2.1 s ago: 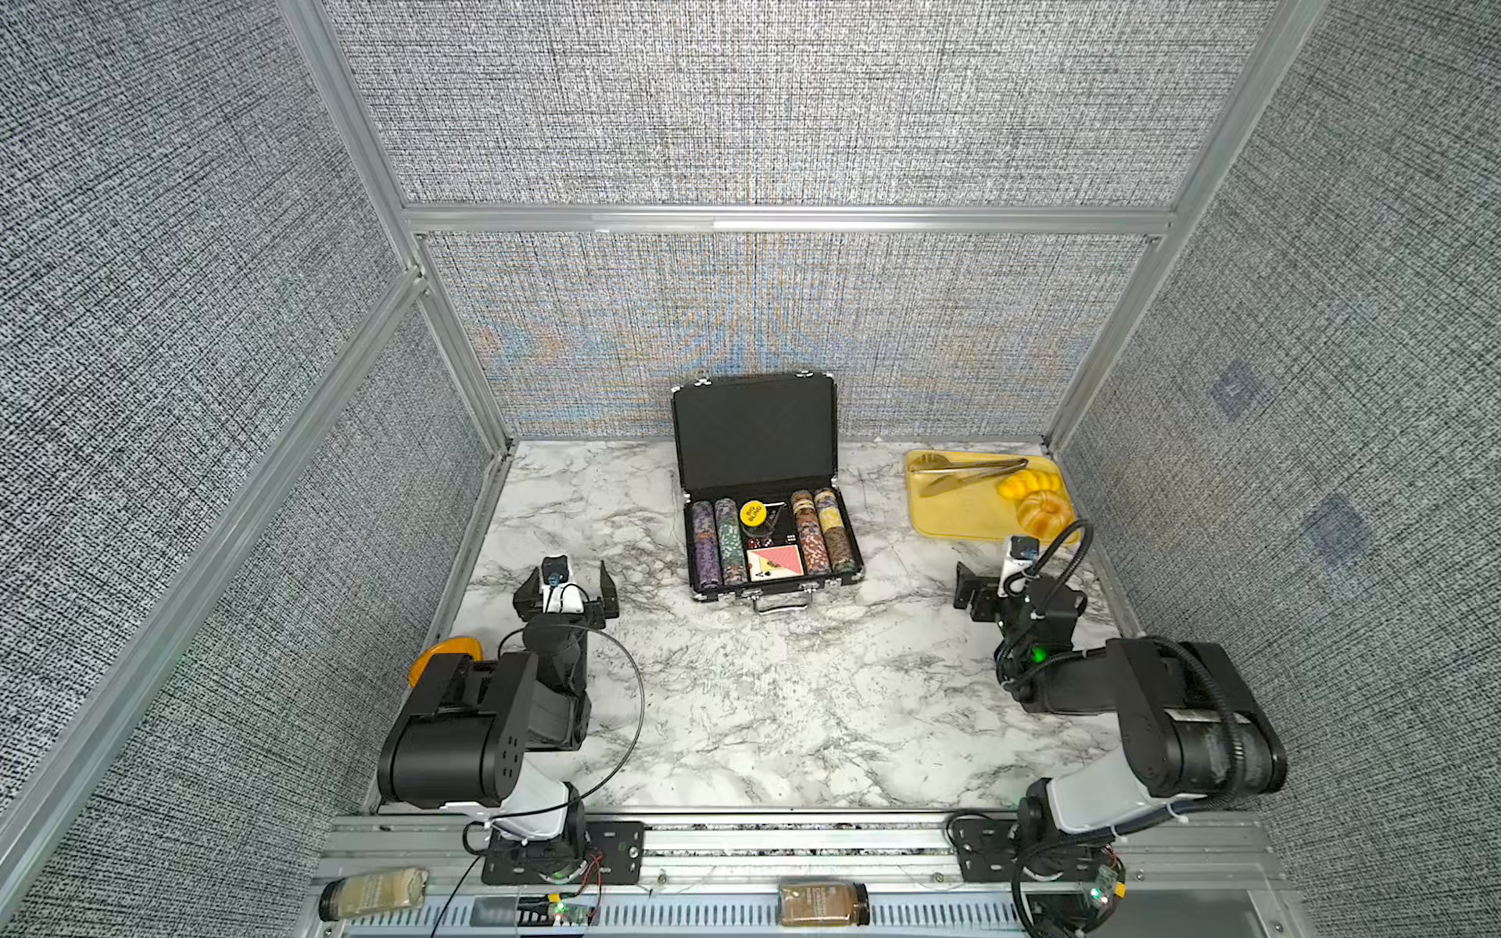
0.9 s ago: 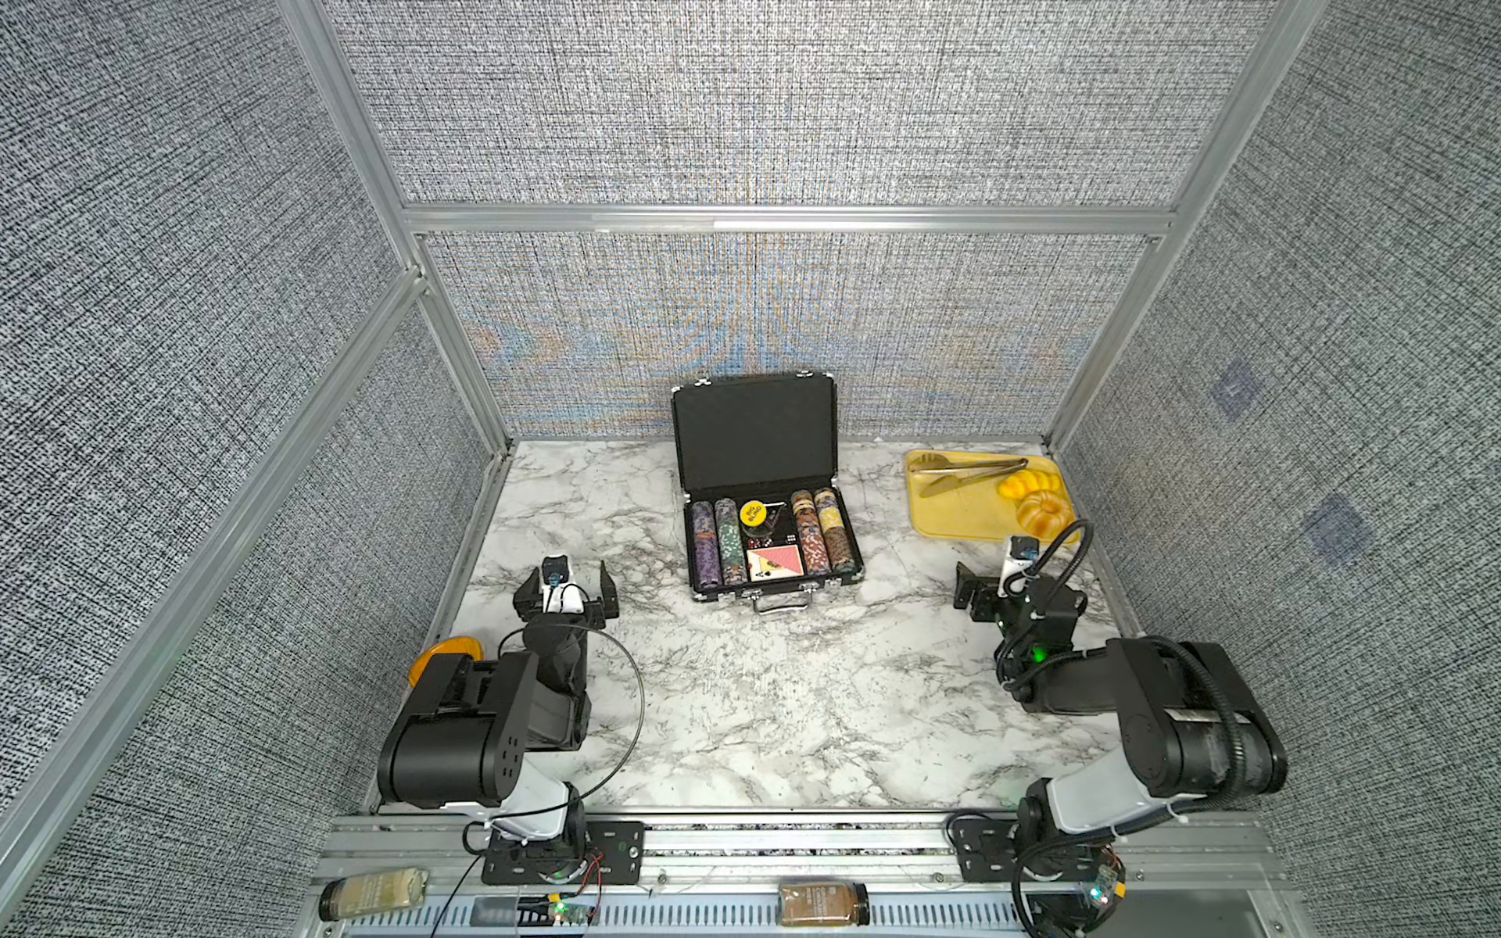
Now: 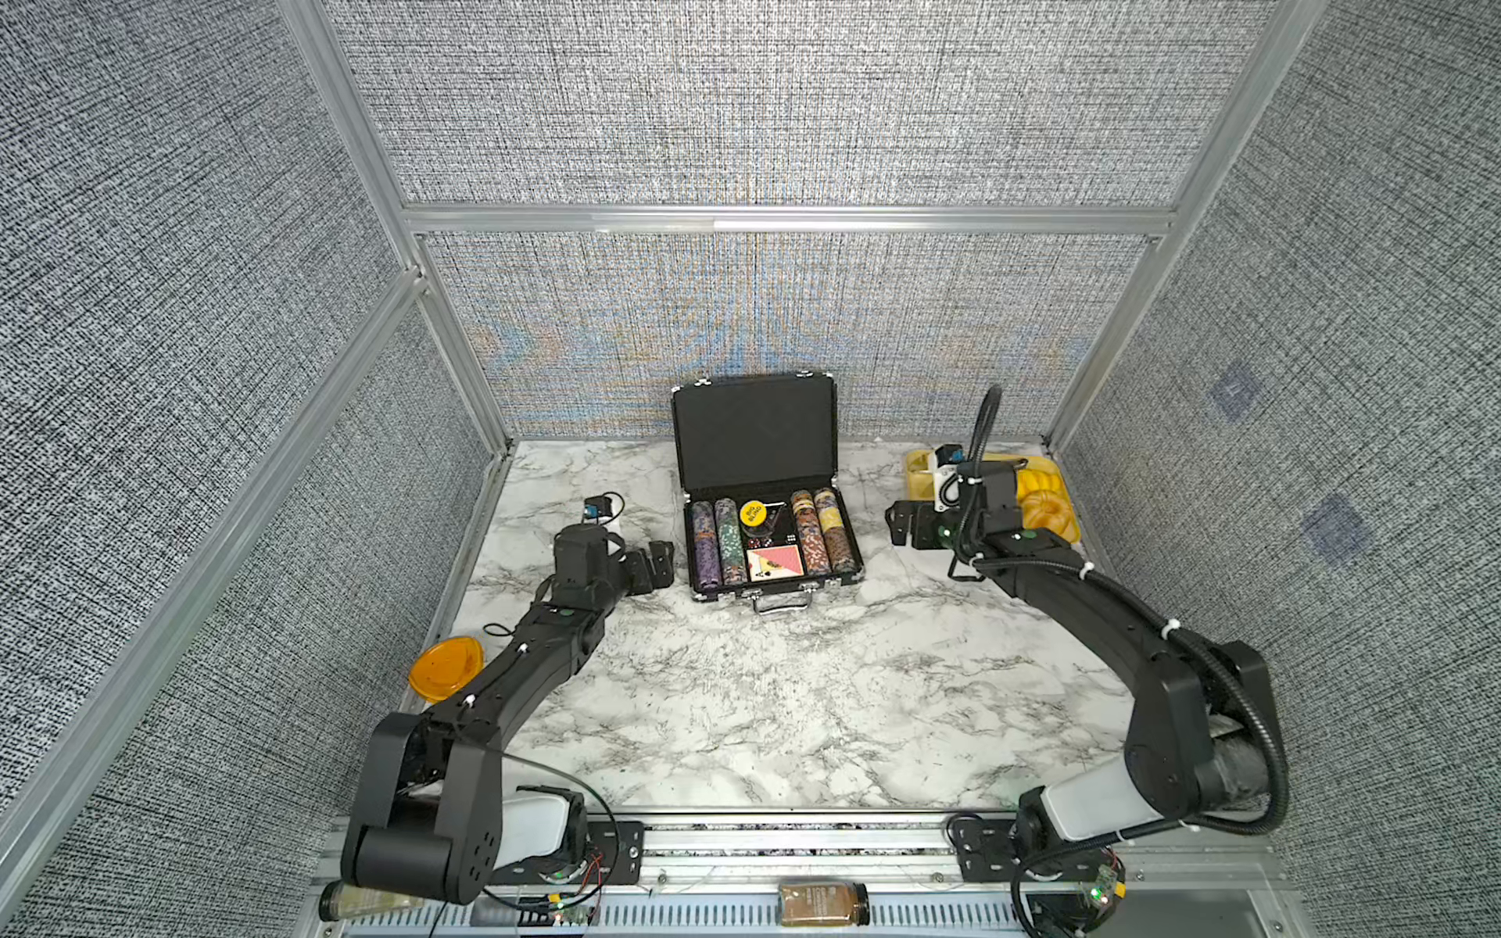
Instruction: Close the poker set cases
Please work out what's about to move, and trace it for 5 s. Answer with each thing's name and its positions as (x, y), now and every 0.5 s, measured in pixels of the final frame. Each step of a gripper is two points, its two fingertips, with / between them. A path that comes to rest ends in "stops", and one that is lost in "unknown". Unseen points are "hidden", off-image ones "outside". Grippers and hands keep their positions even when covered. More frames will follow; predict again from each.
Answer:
black poker set case: (765, 490) (765, 490) (765, 490) (765, 490) (765, 490) (765, 490) (775, 494) (786, 507) (792, 533) (799, 559) (797, 571)
left gripper: (671, 544)/(673, 579) (692, 551)/(695, 586) (692, 551)/(697, 586) (694, 551)/(698, 586) (694, 551)/(699, 586) (694, 551)/(699, 586) (701, 554)/(703, 590) (706, 569)/(707, 606) (707, 602)/(709, 638) (710, 632)/(711, 670) (709, 647)/(714, 685)
right gripper: (891, 539)/(889, 507) (863, 548)/(861, 515) (856, 558)/(851, 525) (856, 558)/(849, 525) (856, 560)/(849, 527) (856, 562)/(847, 530) (865, 575)/(859, 541) (875, 598)/(870, 563) (881, 633)/(877, 598) (889, 664)/(886, 627) (892, 677)/(888, 639)

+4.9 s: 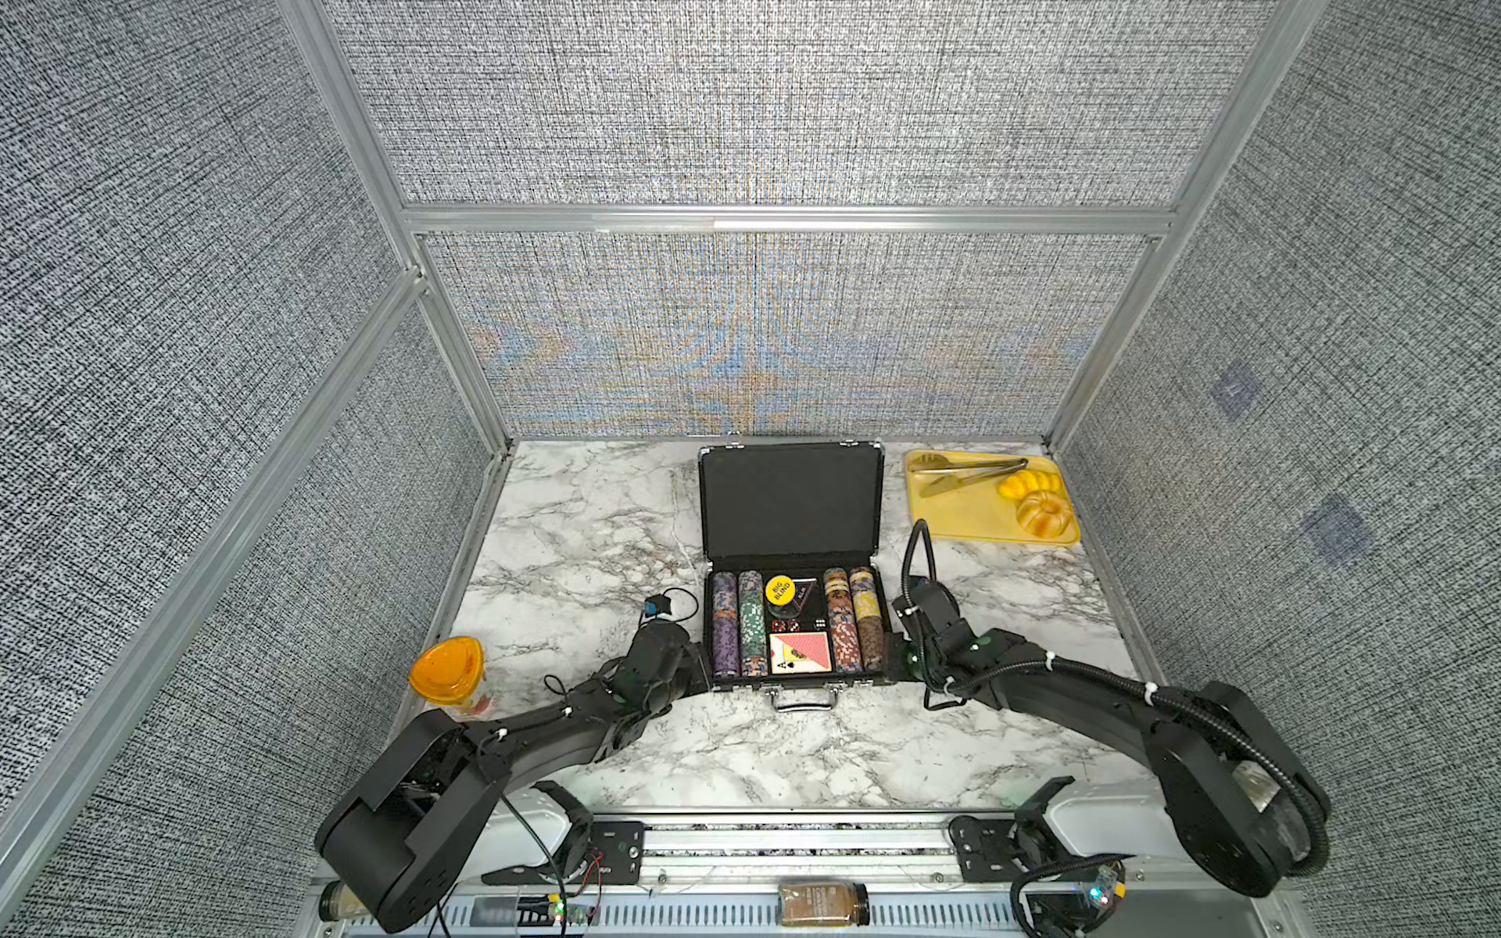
black poker set case: (795, 570) (805, 573) (805, 582) (797, 593) (797, 598) (797, 598) (797, 598) (797, 598) (797, 598) (797, 600) (799, 619)
left gripper: (708, 647)/(713, 685) (713, 647)/(716, 685) (711, 656)/(714, 694) (704, 671)/(708, 711) (701, 673)/(704, 715) (708, 643)/(711, 685) (693, 620)/(703, 659) (678, 598)/(696, 634) (671, 596)/(690, 630) (667, 598)/(685, 631) (659, 592)/(677, 627)
right gripper: (891, 675)/(886, 638) (896, 684)/(893, 645) (895, 692)/(892, 652) (889, 701)/(884, 661) (901, 708)/(898, 666) (910, 617)/(922, 579) (904, 545)/(906, 514) (897, 474)/(890, 449) (883, 467)/(872, 447) (877, 477)/(865, 460) (875, 514)/(865, 494)

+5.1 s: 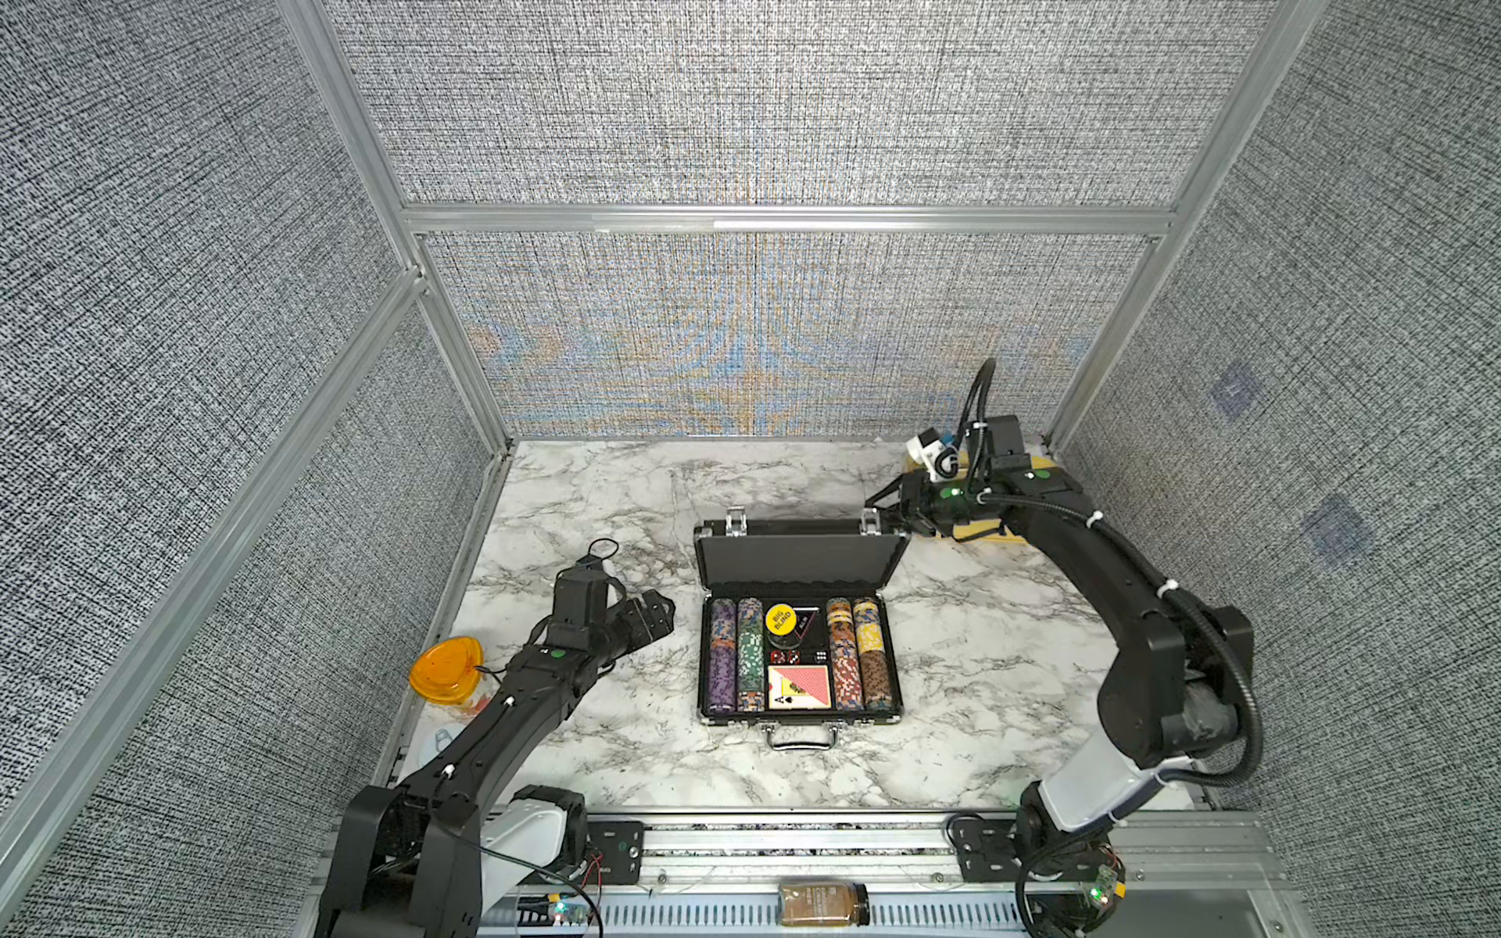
black poker set case: (800, 624) (800, 657) (800, 657) (800, 657) (797, 652) (789, 641) (781, 630) stops
left gripper: (657, 591)/(675, 626) (657, 589)/(673, 624) (684, 625)/(698, 658) (710, 661)/(717, 695) (711, 662)/(719, 697) (708, 658)/(718, 691) stops
right gripper: (875, 523)/(865, 502) (901, 586)/(891, 565) (897, 635)/(894, 609) (891, 650)/(890, 620) (879, 640)/(879, 610) (867, 623)/(867, 594) (854, 606)/(854, 577) (850, 604)/(851, 577) (857, 625)/(862, 602) (864, 645)/(873, 626) (861, 656)/(869, 639)

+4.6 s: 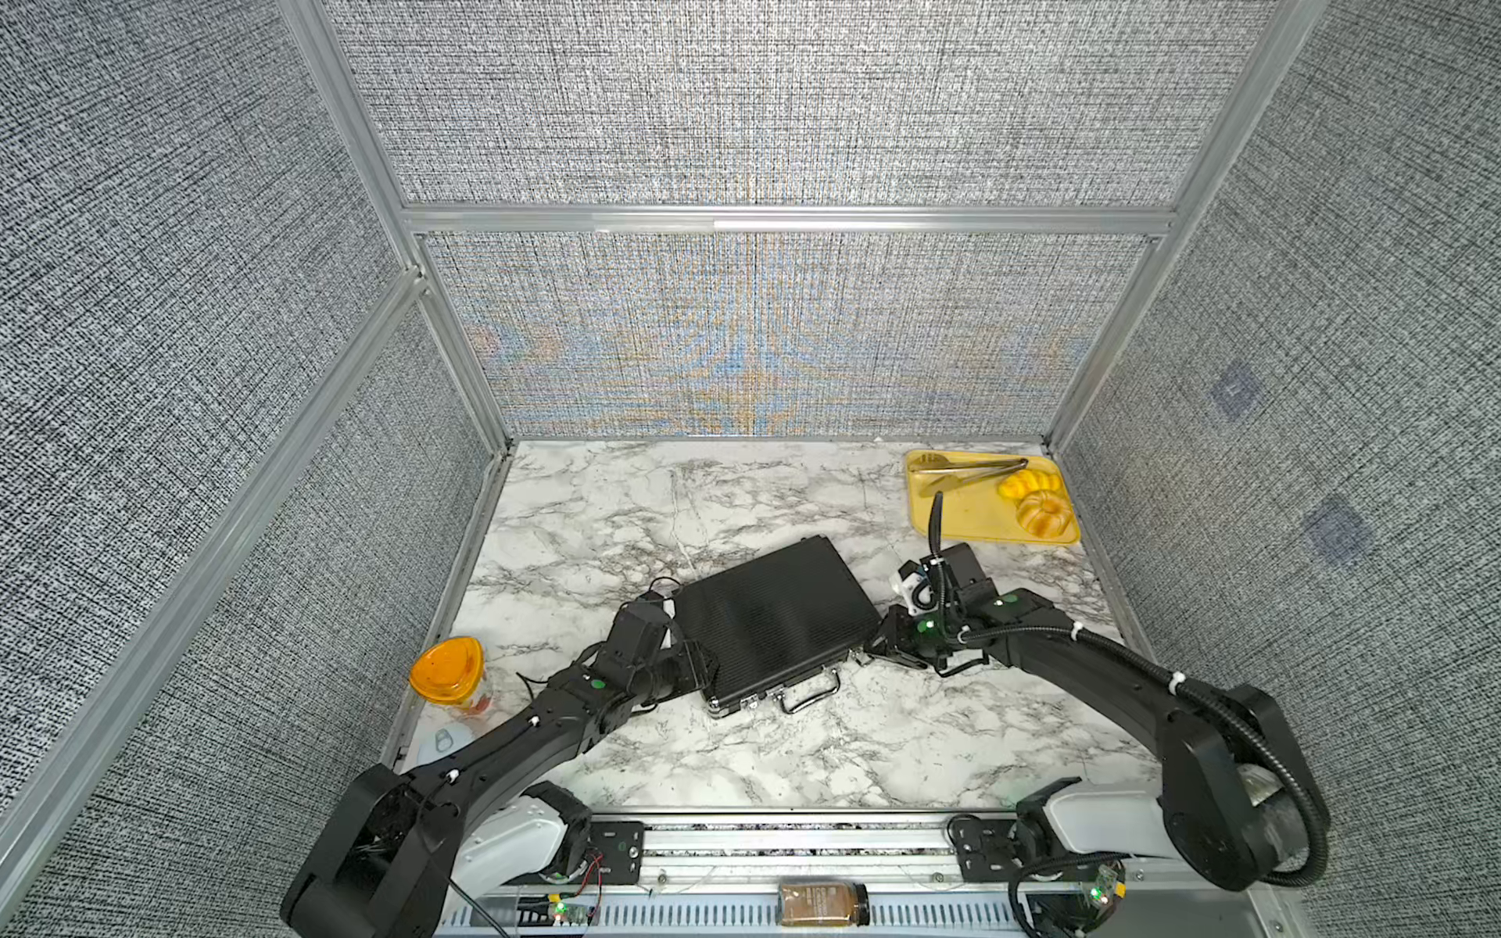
right gripper: (865, 650)/(875, 631) (860, 658)/(868, 641) (860, 666)/(867, 649) (862, 668)/(868, 652) (865, 671)/(869, 658) (863, 673)/(869, 663) (856, 670)/(863, 661) (844, 677)/(850, 667) (827, 691)/(833, 680) (789, 696)/(792, 680) (762, 699)/(761, 680)

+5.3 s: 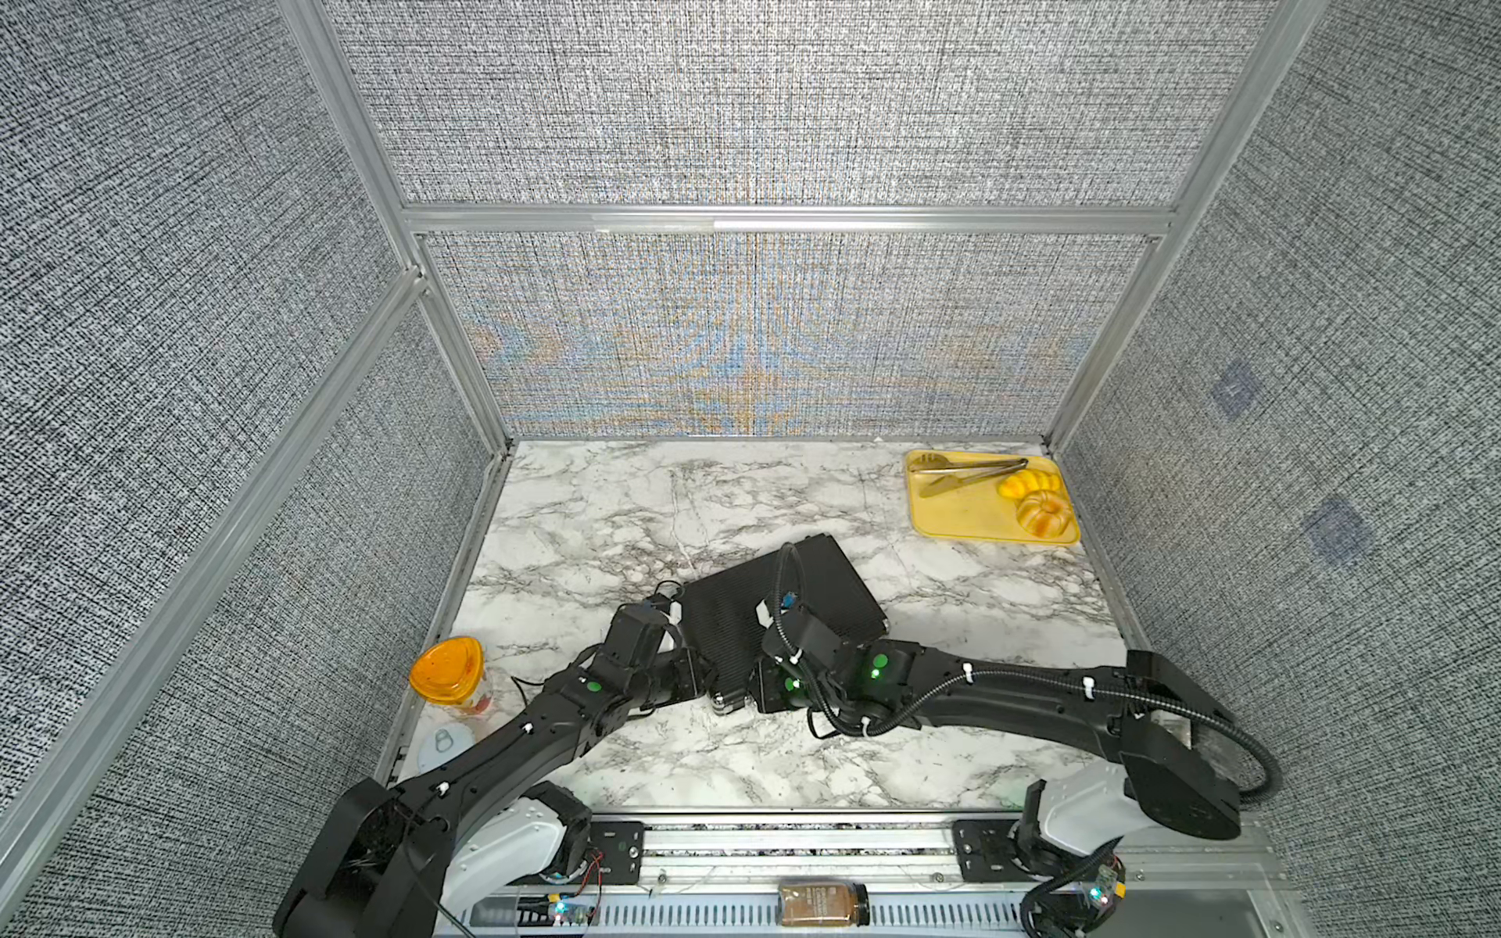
left gripper: (701, 654)/(715, 687) (701, 654)/(715, 687) (701, 656)/(715, 689) (700, 659)/(714, 692) (699, 661)/(713, 694) (699, 661)/(713, 694) (699, 661)/(713, 694) (687, 646)/(706, 682) (672, 627)/(696, 667) (657, 607)/(687, 652) (622, 590)/(666, 618)
right gripper: (750, 699)/(748, 680) (752, 707)/(750, 690) (757, 710)/(754, 694) (748, 711)/(751, 697) (736, 711)/(746, 701) (756, 722)/(765, 713) (754, 713)/(764, 704) (782, 688)/(792, 670) (819, 659)/(830, 632) (856, 631)/(868, 593) (894, 608)/(924, 582)

